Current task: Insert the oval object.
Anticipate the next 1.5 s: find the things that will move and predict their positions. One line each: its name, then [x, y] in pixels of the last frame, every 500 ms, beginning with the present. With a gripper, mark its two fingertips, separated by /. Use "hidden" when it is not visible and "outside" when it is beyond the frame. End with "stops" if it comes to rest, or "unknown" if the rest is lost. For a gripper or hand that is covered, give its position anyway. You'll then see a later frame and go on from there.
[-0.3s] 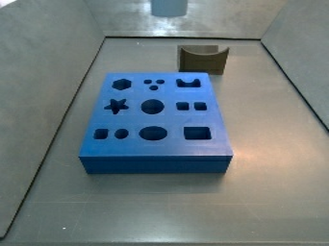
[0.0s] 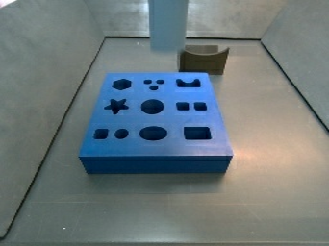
gray-blue oval peg: [168, 24] [163, 60] [157, 93] [151, 108]
robot gripper: outside [140, 73]/[182, 71] [138, 92]/[176, 90] [133, 108]/[168, 107]

